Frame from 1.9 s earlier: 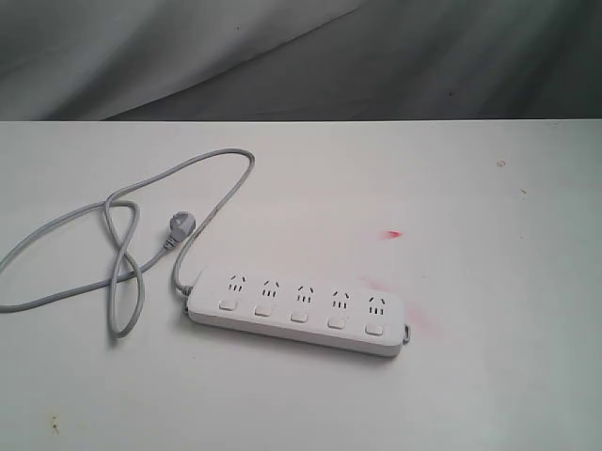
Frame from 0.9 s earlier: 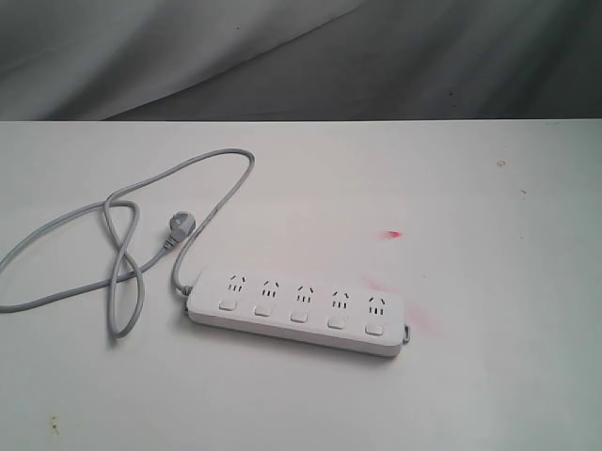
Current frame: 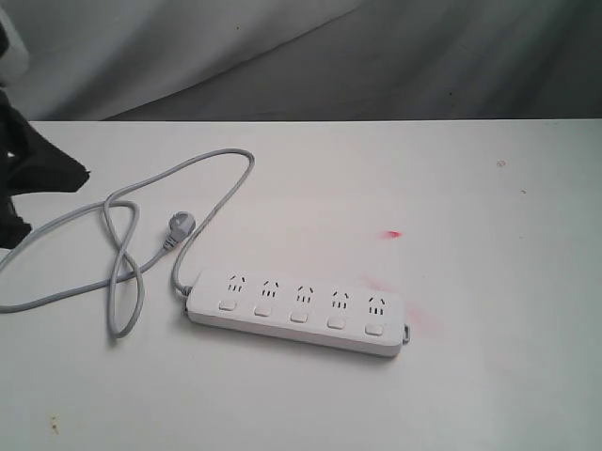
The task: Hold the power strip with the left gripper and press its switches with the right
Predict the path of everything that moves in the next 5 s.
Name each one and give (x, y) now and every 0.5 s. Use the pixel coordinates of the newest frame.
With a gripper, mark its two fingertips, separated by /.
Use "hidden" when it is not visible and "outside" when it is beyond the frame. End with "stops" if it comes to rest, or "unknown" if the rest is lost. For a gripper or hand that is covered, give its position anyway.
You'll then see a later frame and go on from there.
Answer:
robot's left gripper: (84, 176)/(84, 176) (154, 229)/(154, 229) (173, 245)/(172, 258) (182, 217)/(174, 280) (207, 247)/(193, 309) (204, 254)/(194, 313) (203, 246)/(195, 305) (206, 258)/(197, 316) (213, 275)/(204, 332) (213, 279)/(205, 332) (214, 280)/(205, 333)

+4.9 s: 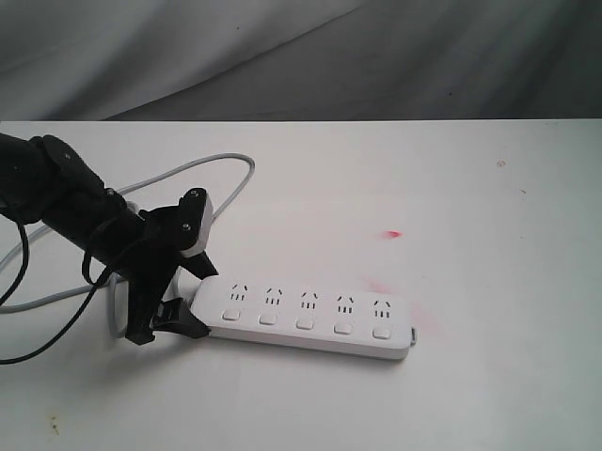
robot's right gripper: outside outside outside outside outside outside outside outside (373, 170)/(373, 170) (241, 213)/(241, 213) (240, 252)/(240, 252)

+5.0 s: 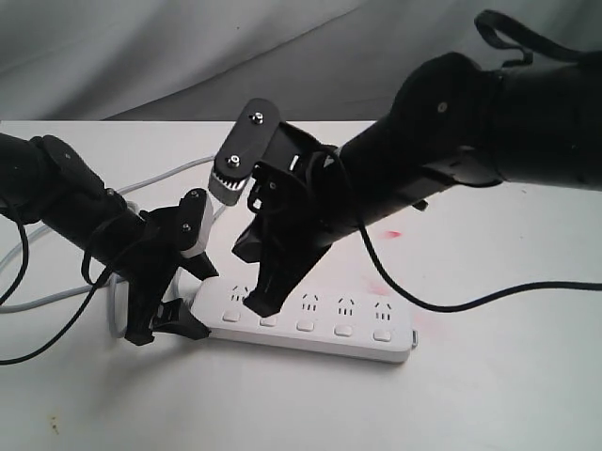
robot's right gripper: (240, 252)/(240, 252) (228, 286)/(235, 271) (225, 301)/(243, 256) (226, 297)/(241, 252) (226, 306)/(239, 260) (227, 309)/(239, 264) (229, 310)/(242, 265) (230, 312)/(242, 267) (226, 317)/(237, 272) (224, 317)/(235, 272) (235, 302)/(245, 255)

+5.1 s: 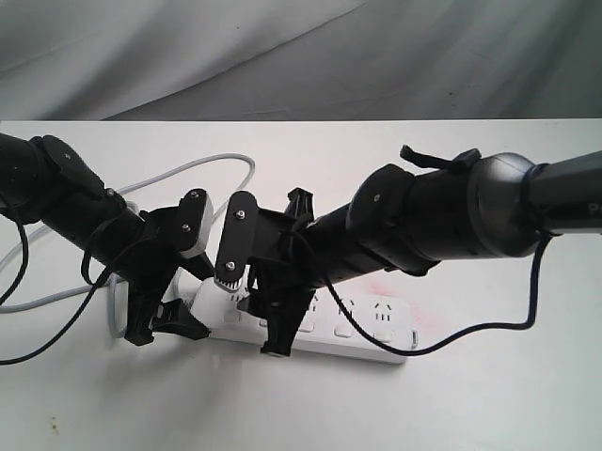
robot's right gripper: (242, 308)/(252, 261) (259, 314)/(269, 267) (260, 317)/(270, 271) (261, 320)/(271, 274) (268, 325)/(278, 279) (270, 299)/(281, 250) (299, 318)/(309, 270) (303, 326)/(313, 279) (302, 333)/(313, 287) (312, 306)/(324, 258) (329, 315)/(342, 268)

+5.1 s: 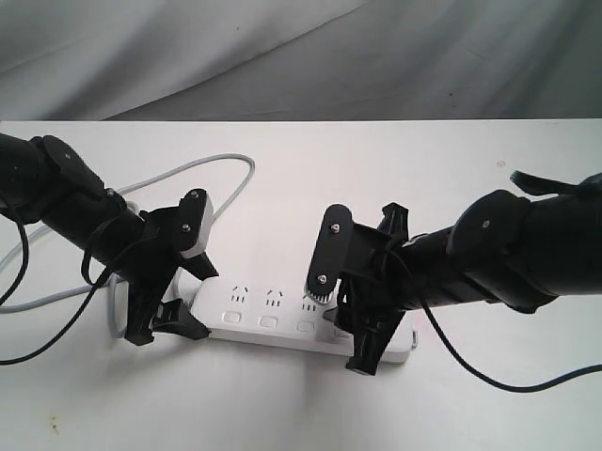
robot's right gripper: (330, 318)/(342, 271) (336, 330)/(348, 283) (336, 333)/(349, 288) (338, 335)/(353, 291) (340, 335)/(354, 291) (349, 339)/(359, 293) (355, 314)/(365, 264) (376, 321)/(388, 272) (377, 325)/(390, 277) (377, 340)/(389, 292) (378, 332)/(390, 285)

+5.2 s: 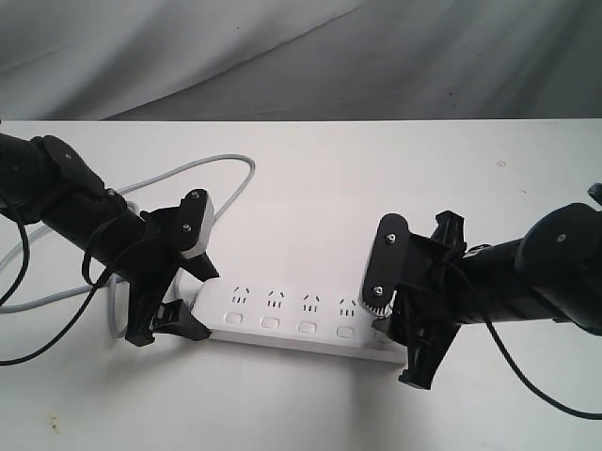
robot's right gripper: (378, 328)/(391, 281) (377, 341)/(390, 295) (385, 348)/(399, 302) (383, 303)/(401, 255) (442, 211)/(451, 197) (486, 214)/(486, 214) (578, 170)/(578, 170) outside outside outside outside

